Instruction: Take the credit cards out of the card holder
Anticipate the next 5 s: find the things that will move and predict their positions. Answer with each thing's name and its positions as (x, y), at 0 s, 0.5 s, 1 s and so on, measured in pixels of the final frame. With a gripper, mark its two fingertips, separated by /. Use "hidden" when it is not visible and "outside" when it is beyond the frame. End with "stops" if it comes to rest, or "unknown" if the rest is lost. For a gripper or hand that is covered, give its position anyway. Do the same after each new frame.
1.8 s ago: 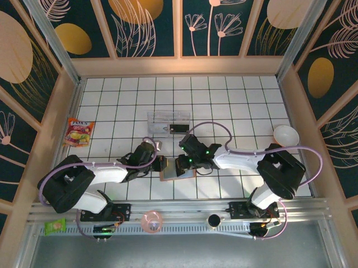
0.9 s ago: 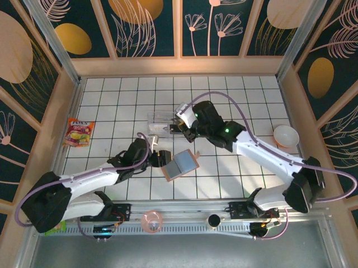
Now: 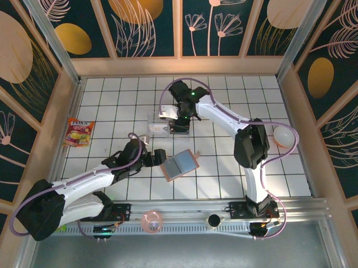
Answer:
robot's left gripper: (148, 156)/(164, 154) (147, 155)/(162, 153) (147, 156)/(163, 153) (147, 155)/(163, 152) (143, 152)/(158, 149) (140, 160)/(154, 155) (140, 161)/(153, 157) (142, 162)/(154, 159) (151, 163)/(155, 162) (163, 164)/(164, 164) (153, 154)/(157, 154)
robot's right gripper: (177, 123)/(177, 123) (179, 123)/(179, 123) (179, 125)/(179, 125) (176, 128)/(176, 123) (165, 123)/(169, 117) (169, 165)/(174, 161) (168, 174)/(174, 170) (169, 173)/(169, 173) (169, 165)/(169, 165) (170, 165)/(174, 165) (166, 170)/(172, 167)

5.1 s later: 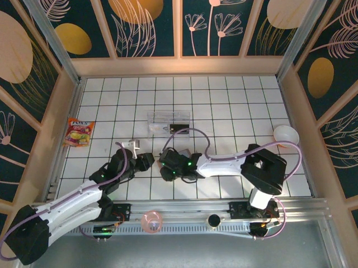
robot's left gripper: (150, 156)/(154, 155) (148, 161)/(153, 160) (151, 162)/(153, 162) (157, 165)/(157, 165) (168, 165)/(168, 165) (182, 167)/(182, 167) (162, 160)/(162, 160) (159, 165)/(159, 165) stops
robot's right gripper: (165, 173)/(170, 170) (166, 173)/(171, 170) (167, 172)/(167, 172) (165, 167)/(165, 167) (170, 159)/(176, 158) (185, 160)/(189, 160) (179, 165)/(180, 164) (183, 168)/(183, 168) (166, 162)/(170, 162) (165, 168)/(168, 168) (166, 168)/(170, 168)

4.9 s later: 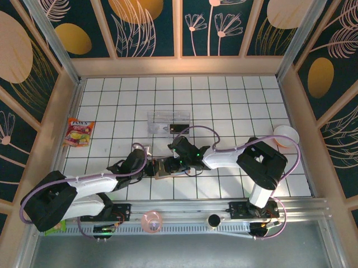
black credit card: (164, 167) (164, 166) (164, 166) (164, 166) (164, 166) (164, 166) (165, 166) (165, 166) (169, 165) (174, 160) (177, 137)
robot's left gripper: (158, 165)/(158, 165) (159, 165)/(159, 165) (158, 165)/(158, 165) (159, 164)/(159, 164) (159, 164)/(159, 164) (160, 165)/(160, 165) (160, 166)/(160, 166) (160, 166)/(160, 166) (160, 166)/(160, 166) (160, 166)/(160, 166) (158, 162)/(166, 162)
robot's right gripper: (166, 168)/(169, 168) (167, 166)/(172, 165) (167, 160)/(172, 159) (169, 162)/(173, 161) (171, 162)/(175, 162) (168, 160)/(172, 160) (170, 164)/(173, 165) (169, 166)/(173, 166) (173, 165)/(173, 165) (180, 163)/(180, 163) (178, 139)/(178, 139)

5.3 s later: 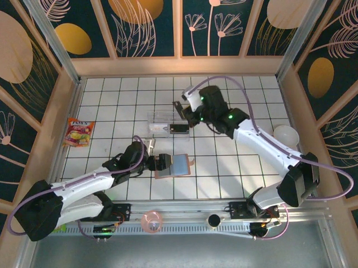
black credit card: (180, 110) (171, 108) (176, 123) (178, 126) (179, 128) (179, 128) (180, 128) hidden (180, 128) stops
robot's left gripper: (155, 158)/(170, 159) (149, 152)/(166, 152) (144, 149)/(162, 147) (144, 150)/(161, 147) (143, 150)/(161, 147) (145, 150)/(162, 148) (142, 153)/(158, 150) (136, 160)/(151, 156) (137, 163)/(150, 158) (140, 164)/(149, 160) (151, 165)/(152, 165)
robot's right gripper: (183, 111)/(183, 111) (175, 107)/(175, 107) (177, 121)/(177, 121) (181, 124)/(181, 124) (181, 125)/(181, 125) (179, 129)/(179, 127) (162, 118)/(166, 111) (160, 161)/(165, 157) (159, 169)/(165, 164) (161, 167)/(161, 167) (164, 166)/(164, 166)

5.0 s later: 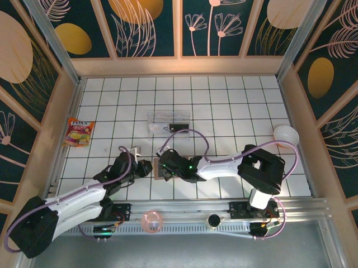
robot's left gripper: (151, 165)/(152, 165) (160, 163)/(160, 162) (178, 168)/(178, 168) (172, 158)/(174, 158) (159, 164)/(161, 164) (157, 164)/(160, 164) (158, 166)/(161, 166) stops
robot's right gripper: (164, 166)/(164, 166) (163, 165)/(168, 162) (178, 157)/(183, 155) (181, 160)/(184, 160) (177, 170)/(178, 169) (175, 170)/(176, 170) (174, 174)/(174, 174) (168, 165)/(174, 165) (164, 168)/(170, 167) stops

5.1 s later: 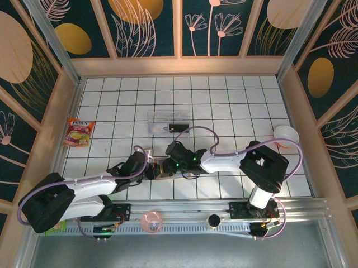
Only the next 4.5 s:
black credit card: (164, 169) (165, 168) (165, 168) (165, 167) (169, 167) (173, 166) (174, 166) (175, 166) (178, 162) (176, 141)
robot's left gripper: (160, 168)/(160, 168) (161, 165)/(162, 165) (161, 165)/(161, 165) (161, 165)/(161, 165) (160, 166)/(160, 166) (160, 166)/(160, 166) (161, 165)/(161, 165) (162, 165)/(162, 165) (163, 164)/(163, 164) (158, 162)/(167, 162)
robot's right gripper: (166, 168)/(172, 167) (168, 162)/(172, 161) (170, 167)/(173, 166) (171, 167)/(174, 167) (174, 167)/(174, 167) (181, 166)/(181, 166) (182, 165)/(182, 165) (181, 165)/(181, 165) (178, 166)/(178, 166) (178, 145)/(178, 145)

